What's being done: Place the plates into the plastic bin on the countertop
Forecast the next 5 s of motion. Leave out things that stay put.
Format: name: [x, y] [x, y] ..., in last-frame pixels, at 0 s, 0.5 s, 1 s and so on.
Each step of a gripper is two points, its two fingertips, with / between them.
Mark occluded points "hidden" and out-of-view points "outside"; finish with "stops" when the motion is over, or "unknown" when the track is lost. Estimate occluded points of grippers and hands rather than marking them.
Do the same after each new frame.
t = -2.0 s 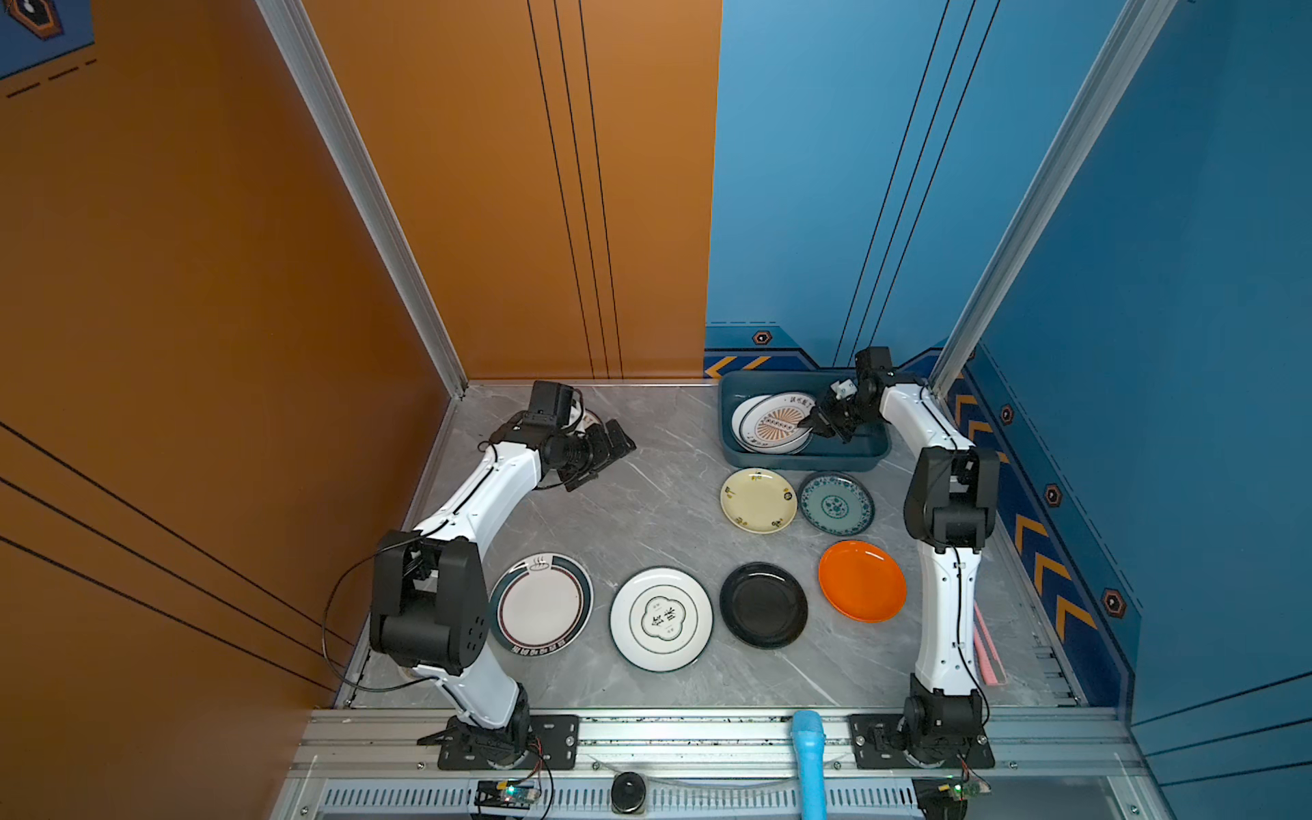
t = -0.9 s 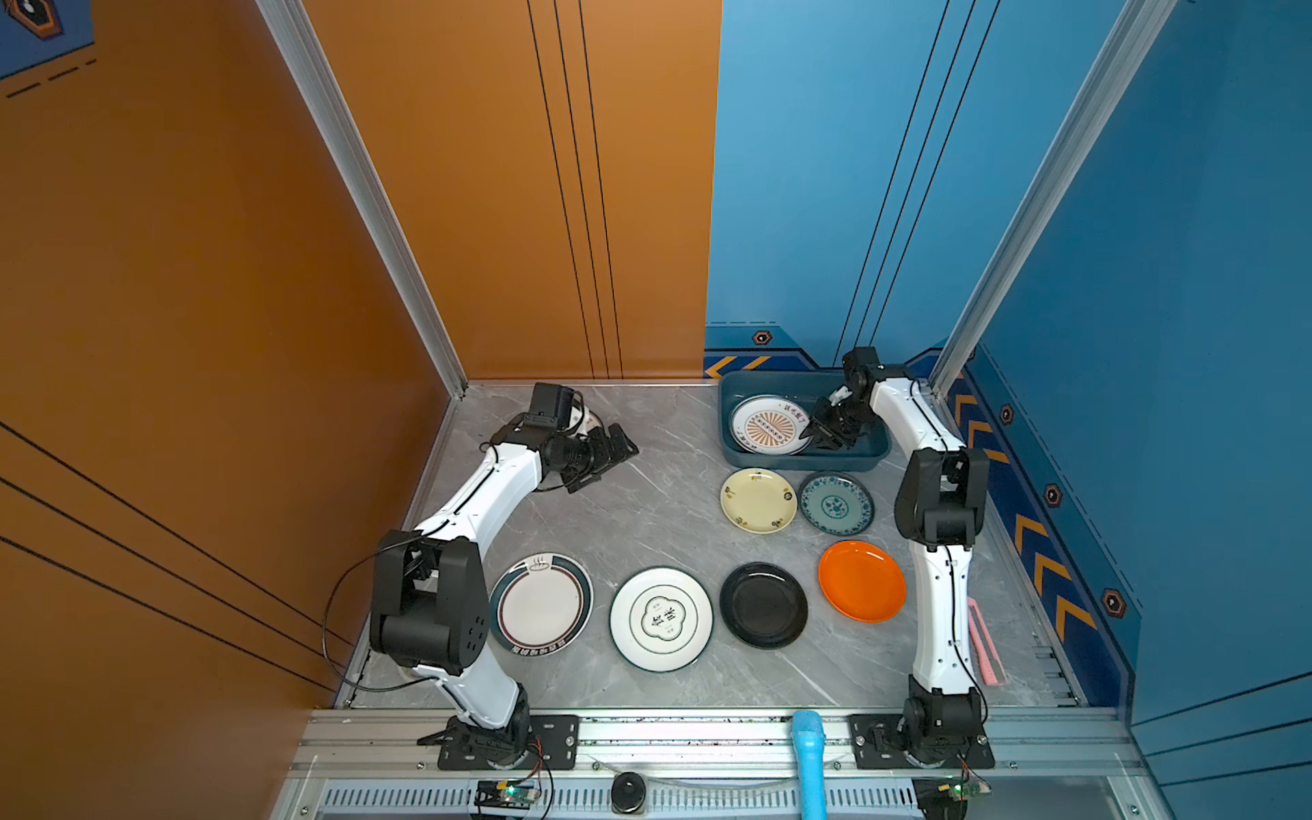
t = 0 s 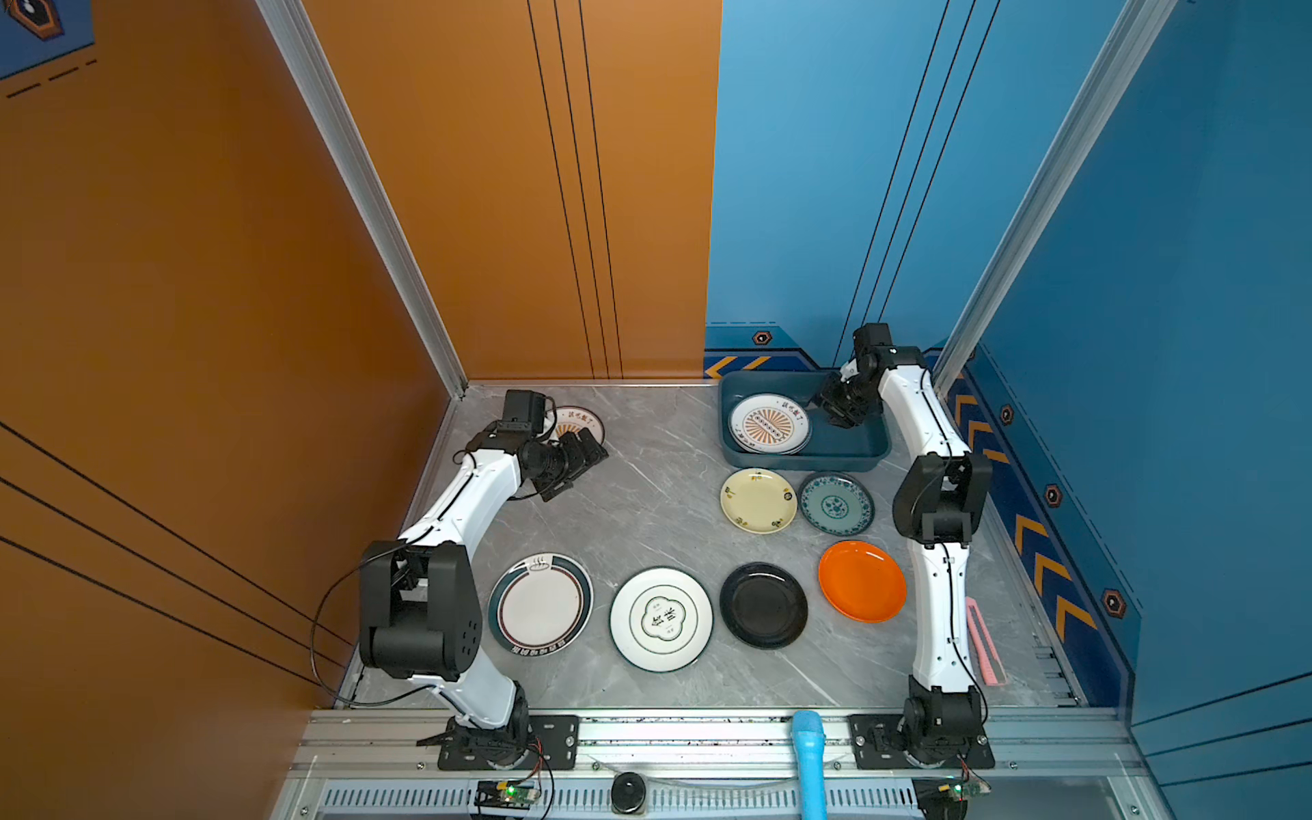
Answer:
white plate with orange sunburst pattern: [564, 437] [564, 437] [564, 437] [564, 437] [565, 435] [571, 430] [578, 432] [592, 433] [651, 403] [699, 386] [730, 389]
robot's left gripper: [571, 482]/[605, 455] [536, 493]/[562, 456] [533, 491]/[555, 456] [542, 478]/[558, 453] [547, 467]/[554, 453] [551, 455]/[552, 454] [553, 458]/[553, 457] [562, 452]/[563, 450] [616, 418]/[617, 416] [662, 405]/[663, 404] [690, 401]/[691, 399]
robot's right gripper: [807, 407]/[825, 420] [828, 396]/[846, 410] [827, 407]/[844, 421] [829, 407]/[847, 421] [830, 408]/[848, 422] [832, 407]/[851, 422] [835, 407]/[853, 422] [830, 401]/[851, 420] [805, 376]/[825, 398] [786, 356]/[801, 377] [761, 370]/[774, 389]

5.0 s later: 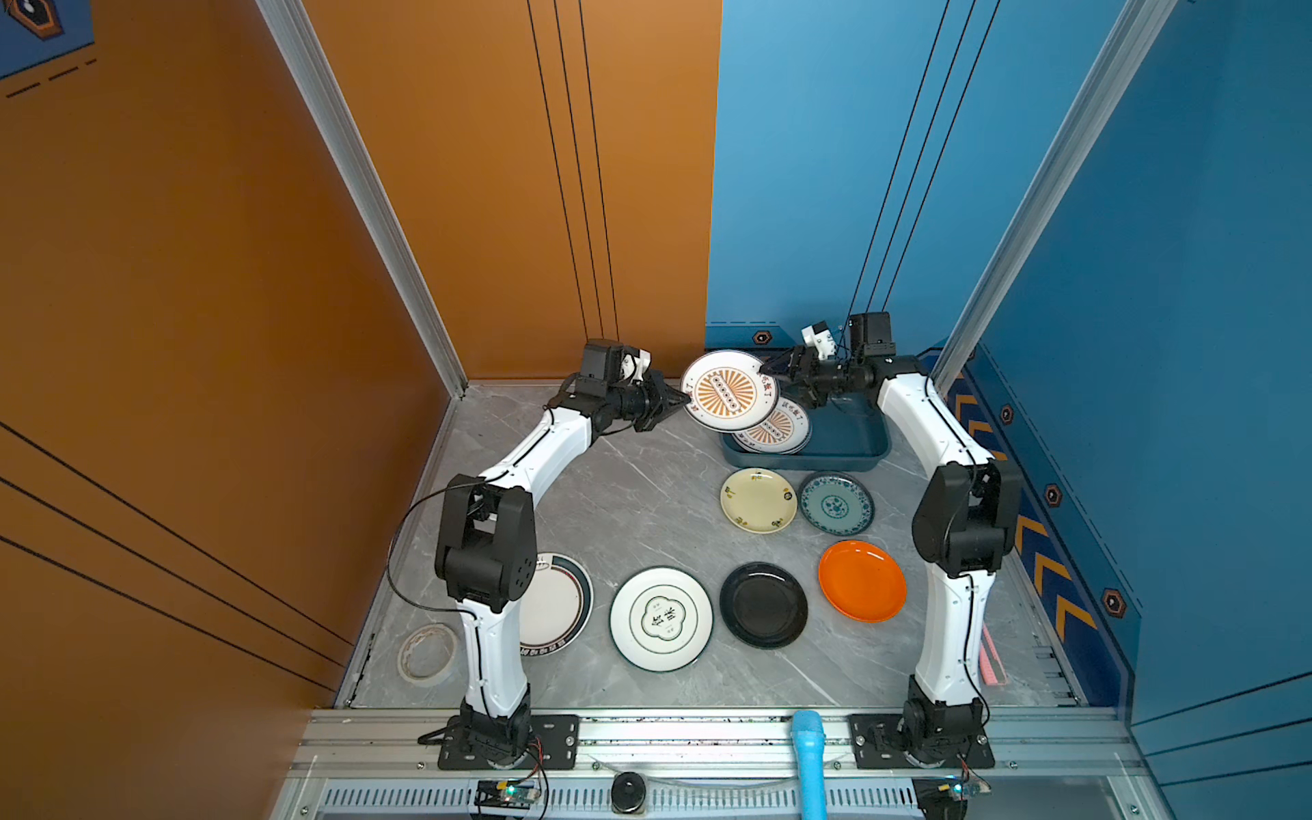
white plate with orange sunburst pattern: [730, 389] [734, 396] [736, 392] [756, 394] [777, 396] [787, 407] [784, 418] [780, 424] stops
robot's left gripper: [690, 401]/[691, 399] [694, 406]/[696, 404] [697, 402]/[698, 401] [697, 411]/[709, 397] [682, 429]/[712, 404] [645, 464]/[683, 444] [640, 469]/[679, 450] [640, 468]/[679, 450] [639, 472]/[679, 455] [645, 489]/[687, 475] [661, 500]/[704, 491]
robot's right gripper: [761, 370]/[774, 389] [760, 382]/[766, 390] [762, 387]/[764, 389] [765, 389]/[766, 390] [803, 389]/[805, 390] [815, 411]/[816, 412] [810, 416]/[811, 417] [803, 422]/[809, 428] stops

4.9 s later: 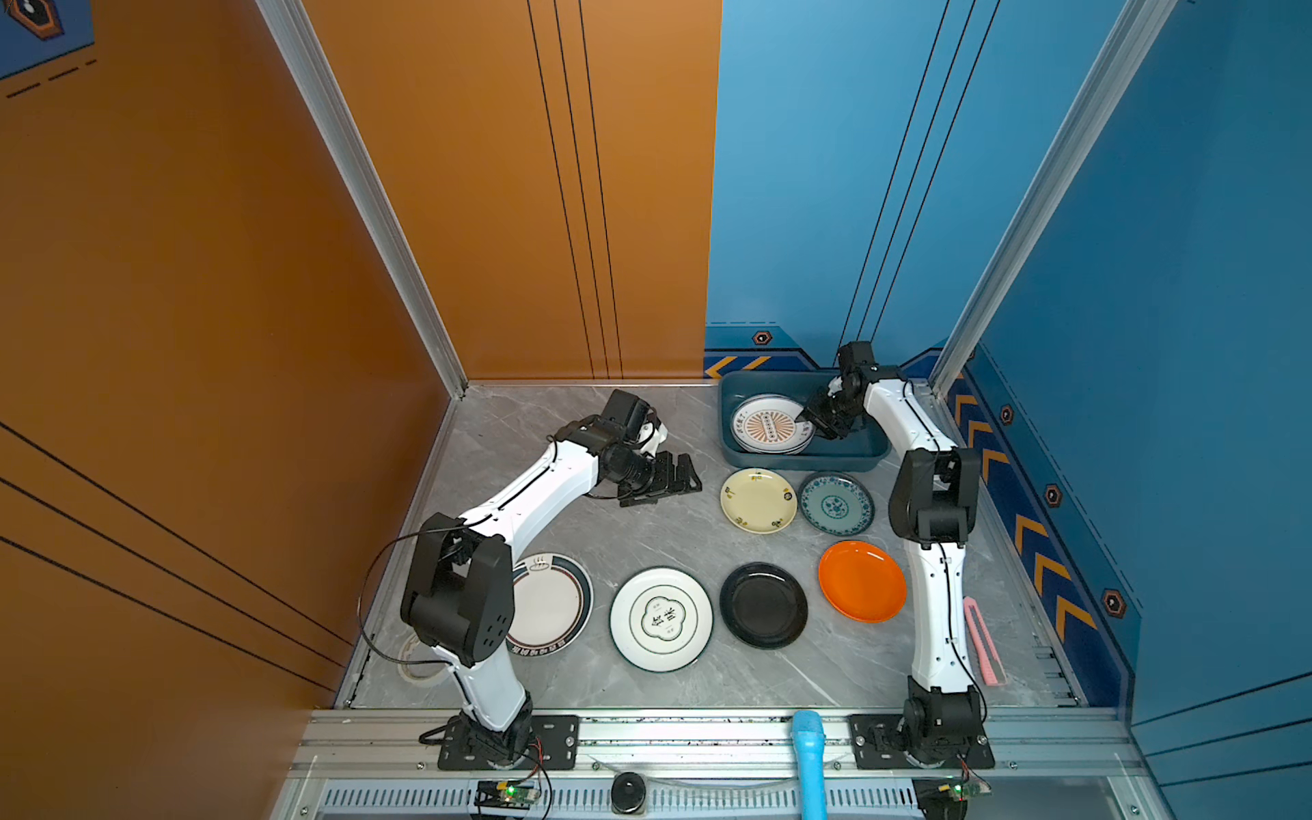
robot's left gripper: [659, 499]/[701, 489] [663, 503]/[706, 495] [666, 505]/[708, 497] [668, 508]/[709, 500] [672, 510]/[712, 501] [673, 510]/[713, 501] [683, 516]/[720, 507] [705, 513]/[734, 501] [721, 515]/[739, 505] [726, 508]/[736, 502] [730, 506]/[731, 505]
robot's right gripper: [798, 421]/[811, 432] [805, 418]/[818, 429] [814, 417]/[827, 429] [822, 425]/[837, 436] [816, 427]/[831, 438] [796, 434]/[810, 445] [790, 424]/[802, 436] [831, 405]/[845, 417] [850, 424]/[865, 437] [851, 432]/[866, 445] [852, 439]/[866, 453]

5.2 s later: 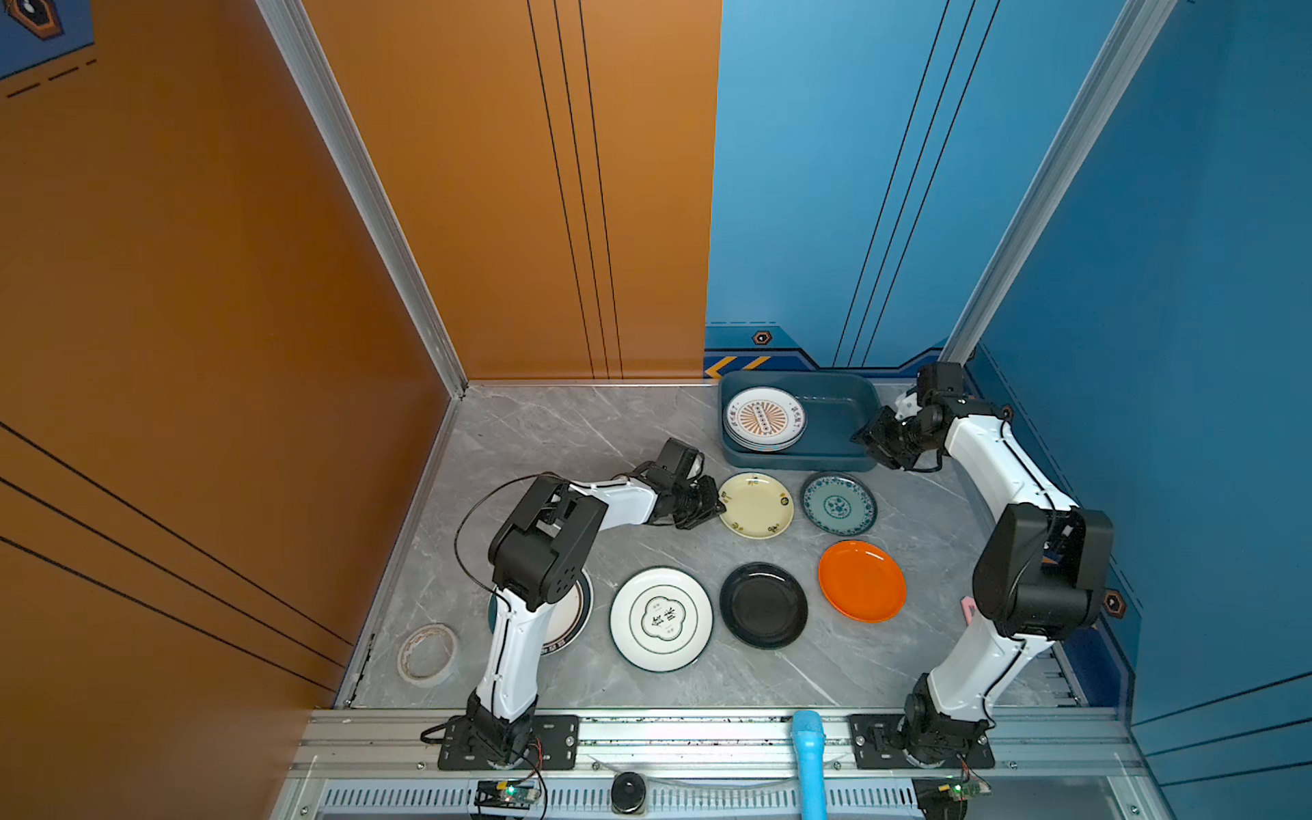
small cream plate: [754, 504] [736, 495] [735, 450] [744, 429] [744, 421] [744, 414] [742, 407] [770, 407] [835, 416] [842, 427] [836, 433]
robot's left gripper: [722, 510]/[723, 509] [705, 504]/[707, 503] [699, 448]/[701, 447] [709, 428]/[710, 427] [705, 427]/[706, 426] [707, 419]/[709, 418] [708, 416]/[710, 415] [692, 423]/[722, 400] [673, 435]/[707, 414] stops
robot's right gripper: [852, 439]/[866, 452] [827, 414]/[840, 429] [787, 390]/[797, 404] [765, 396]/[775, 408] [778, 386]/[790, 399] [764, 401]/[774, 412] [759, 412]/[761, 414] [778, 405]/[780, 407] [859, 420]/[861, 423] [868, 425]/[871, 428] [858, 435]/[860, 437]

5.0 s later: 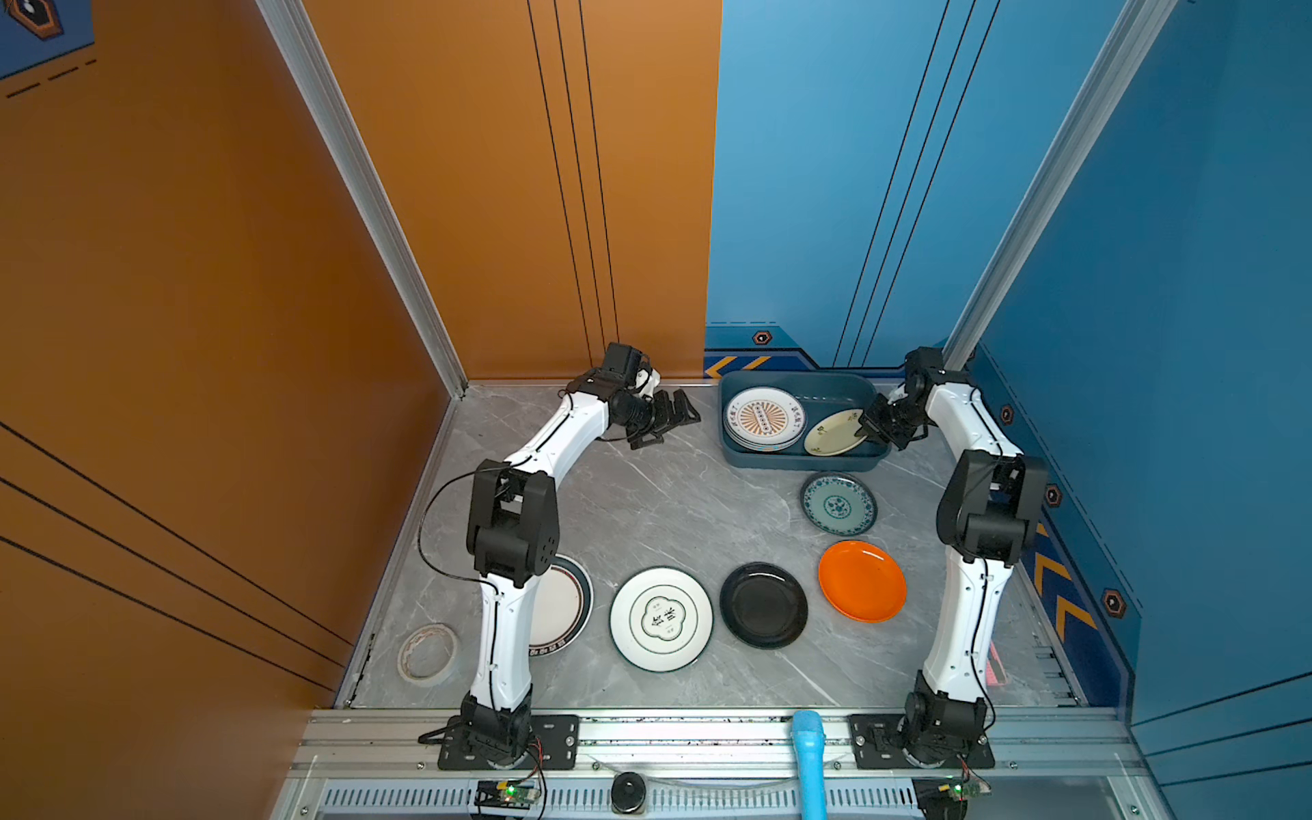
small blue-green patterned plate: [838, 504] [838, 504] [838, 504] [838, 504] [838, 504] [838, 504] [838, 504] [838, 504] [837, 509] [820, 492] [778, 466]
robot's left gripper: [664, 438]/[699, 419] [666, 440]/[701, 421] [667, 443]/[702, 424] [712, 469]/[749, 456] [768, 505]/[807, 498] [784, 518]/[810, 509] [792, 516]/[811, 507] [804, 510]/[811, 507] [805, 512]/[807, 511] [787, 498]/[789, 497] [737, 475]/[739, 474]
robot's right gripper: [858, 435]/[860, 437] [858, 439]/[865, 445] [869, 445]/[878, 452] [872, 404]/[885, 415] [871, 406]/[888, 422] [873, 435]/[890, 452] [877, 437]/[893, 454] [882, 443]/[898, 460] [882, 445]/[898, 462] [881, 444]/[897, 461] [852, 423]/[869, 443]

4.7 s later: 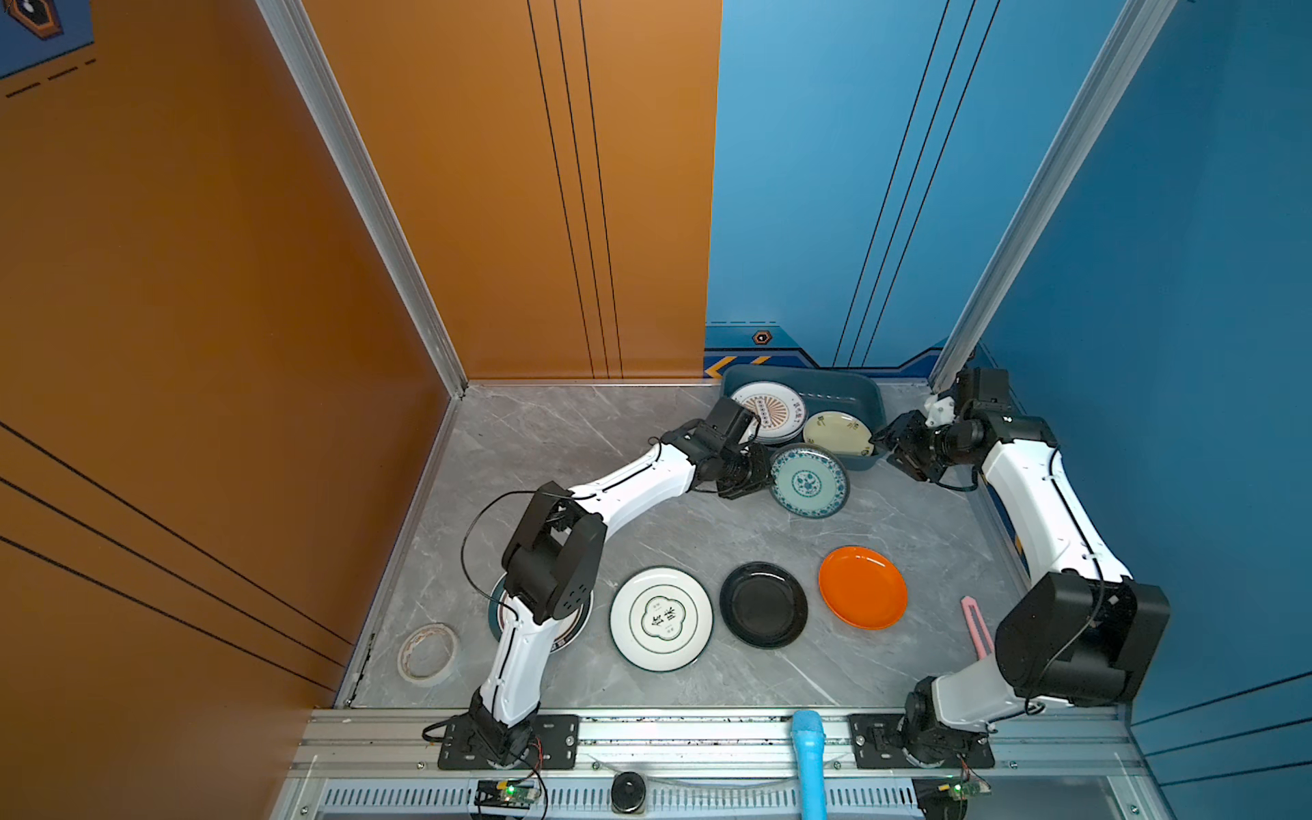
small blue-green patterned plate: [808, 482] [758, 456] [753, 442] [753, 430] [749, 423] [777, 413] [829, 408] [847, 423] [845, 431] stops
robot's left gripper: [771, 483]/[773, 482] [720, 465]/[722, 464] [719, 439]/[721, 438] [719, 437]/[721, 436] [713, 429]/[714, 428] [692, 437]/[726, 415] [657, 425]/[699, 409] stops
robot's right gripper: [871, 440]/[887, 458] [840, 420]/[854, 439] [796, 411]/[808, 428] [769, 424]/[776, 433] [761, 424]/[762, 426] [783, 409]/[784, 411] [853, 410]/[855, 412] [866, 425]/[868, 428] [862, 430]/[865, 432] [862, 433]/[868, 438] [863, 438]/[874, 447]

